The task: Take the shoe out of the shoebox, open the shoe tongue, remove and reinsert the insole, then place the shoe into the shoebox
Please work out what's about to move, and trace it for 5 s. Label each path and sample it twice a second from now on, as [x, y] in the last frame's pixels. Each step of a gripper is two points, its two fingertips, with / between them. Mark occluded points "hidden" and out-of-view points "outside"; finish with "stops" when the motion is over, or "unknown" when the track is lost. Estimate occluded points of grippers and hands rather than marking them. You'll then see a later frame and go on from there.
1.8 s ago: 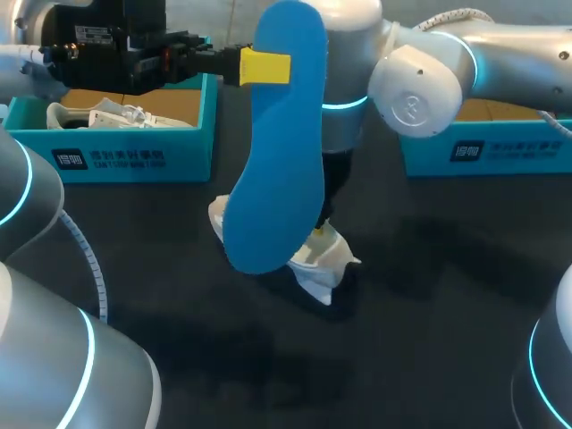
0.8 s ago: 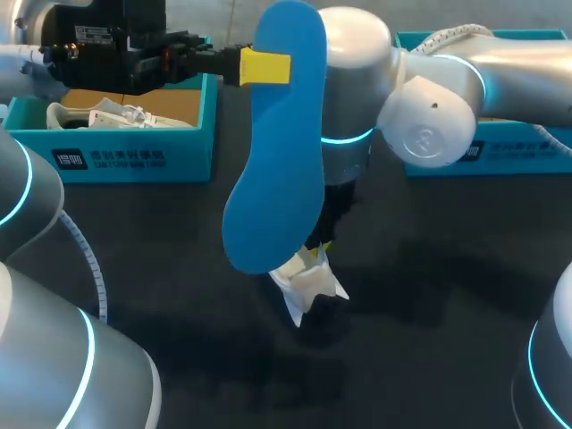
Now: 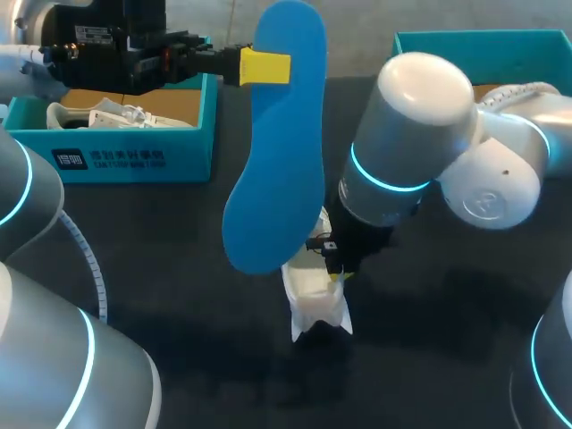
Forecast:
white sneaker: [305, 266] [304, 272] [302, 276] stops
robot's right gripper: [334, 278]/[336, 278] [330, 287]/[332, 287] [323, 295]/[325, 295] [324, 300]/[326, 300] [328, 296]/[330, 296] [308, 286]/[339, 286] [318, 258]/[360, 263] [345, 229]/[380, 240] [341, 203]/[371, 220] [342, 180]/[359, 207] [347, 159]/[359, 190]

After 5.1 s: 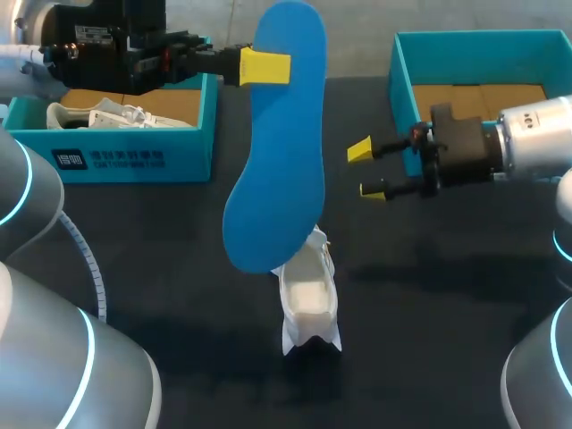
black and blue insole: [280, 145] [280, 145] [280, 145] [278, 115] [275, 85] [279, 86] [285, 100] [277, 108] [273, 119] [262, 126] [256, 138]
robot's left gripper: [291, 67]/[290, 68] [291, 67]/[290, 68] [291, 67]/[290, 68] [281, 38]/[280, 41] [276, 44]/[276, 48] [278, 50]/[277, 55] [281, 90]/[281, 94] [270, 105]/[270, 109] [273, 120]/[274, 123] [259, 135]/[259, 137] [262, 156]/[261, 158]
robot's right gripper: [349, 158]/[360, 189] [360, 157]/[364, 188] stops

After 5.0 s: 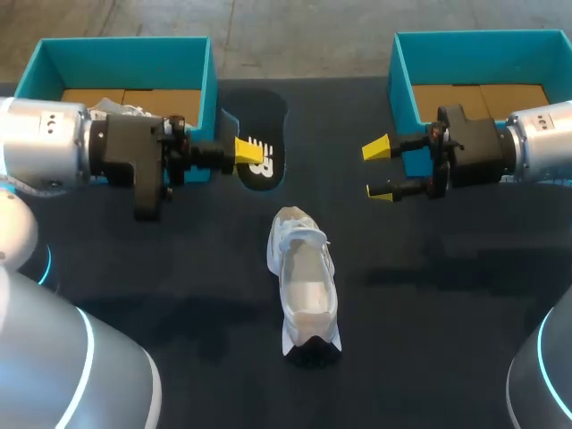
black and blue insole: [256, 138] [253, 145] [254, 153] [258, 161] [260, 166] [260, 166] [260, 166] [261, 167] [261, 167] [260, 167] [260, 160]
robot's left gripper: [262, 156]/[261, 158] [257, 167]/[256, 169] [257, 176]/[256, 177] [263, 193]/[263, 193] stops
robot's right gripper: [363, 157]/[367, 190] [363, 157]/[367, 190] [363, 157]/[367, 190] [363, 157]/[367, 190] [363, 157]/[367, 190] [363, 157]/[367, 190] [337, 130]/[345, 166] [304, 118]/[313, 157] [273, 117]/[284, 156] [253, 115]/[266, 156] [250, 111]/[258, 139]

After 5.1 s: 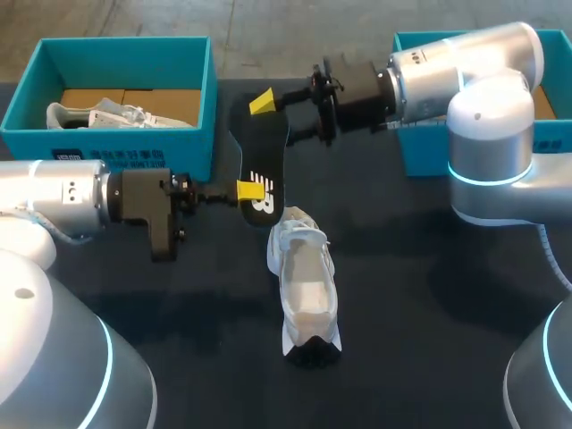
black and blue insole: [260, 158] [260, 153] [259, 149] [259, 147] [258, 145] [261, 147] [267, 158] [268, 172] [268, 183] [268, 188] [271, 190]
robot's left gripper: [263, 192]/[263, 192] [263, 192]/[263, 192] [263, 192]/[263, 192] [263, 192]/[263, 192] [263, 192]/[263, 192] [261, 183]/[260, 193] [236, 171]/[231, 187] [208, 152]/[193, 176] [198, 138]/[172, 159] [199, 135]/[172, 156] [221, 118]/[176, 141]
robot's right gripper: [250, 112]/[258, 135] [256, 111]/[262, 130] [261, 110]/[265, 124] [263, 115]/[264, 119] [264, 117]/[265, 119] [266, 117]/[266, 119] [273, 130]/[274, 132] [274, 145]/[274, 147] [275, 159]/[276, 160] [276, 161]/[277, 162] [279, 164]/[280, 166]

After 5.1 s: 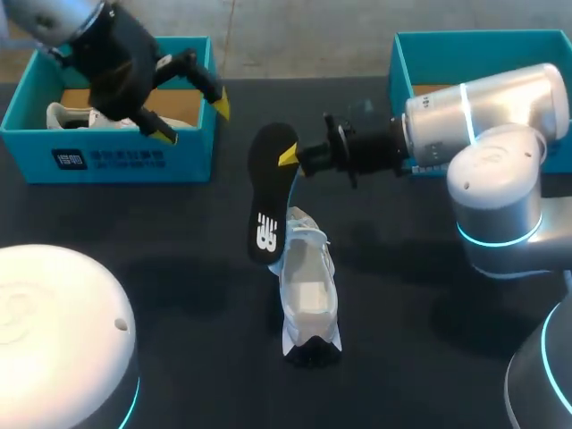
black and blue insole: [272, 190] [273, 189] [273, 189] [273, 189] [274, 189] [274, 189] [274, 188] [273, 181] [272, 178] [271, 180] [269, 183]
robot's left gripper: [225, 113]/[178, 137] [250, 86]/[199, 113] [265, 70]/[211, 96] [256, 67]/[205, 95] [229, 78]/[185, 110] [202, 92]/[174, 130] [192, 96]/[176, 136] [195, 125]/[191, 165] [213, 127]/[219, 165] [220, 132]/[225, 171] [241, 144]/[246, 172]
robot's right gripper: [280, 163]/[280, 165] [282, 162]/[283, 163] [281, 162]/[282, 163] [282, 162]/[283, 163] [282, 161]/[283, 163] [282, 161]/[283, 163] [282, 161]/[283, 163] [282, 153]/[283, 154] [281, 151]/[281, 152] [280, 153]/[280, 154] [276, 158]/[276, 160]

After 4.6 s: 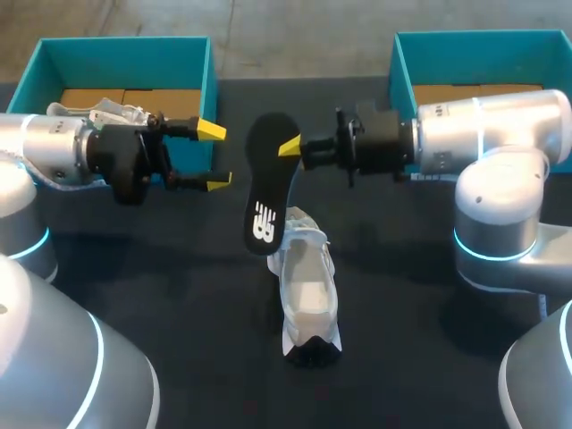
black and blue insole: [271, 181] [268, 184] [265, 187] [264, 188] [264, 187] [264, 186] [264, 187] [252, 191] [232, 198] [229, 211] [230, 218]
robot's left gripper: [224, 136]/[229, 175] [244, 147]/[248, 170] [254, 152]/[256, 167] [258, 155]/[259, 162] [261, 154]/[262, 160] [264, 156]/[264, 159] [265, 157]/[265, 159] [256, 160]/[256, 163] [239, 167]/[239, 170] [242, 184]/[241, 187] [246, 192]/[246, 195]
robot's right gripper: [279, 153]/[280, 155] [275, 159]/[276, 161] [273, 161]/[274, 163] [273, 162]/[273, 163] [272, 161]/[273, 162] [273, 159]/[273, 161] [273, 158]/[274, 162] [279, 144]/[289, 181] [307, 157]/[322, 201] [330, 181]/[350, 225] [349, 188]/[368, 232]

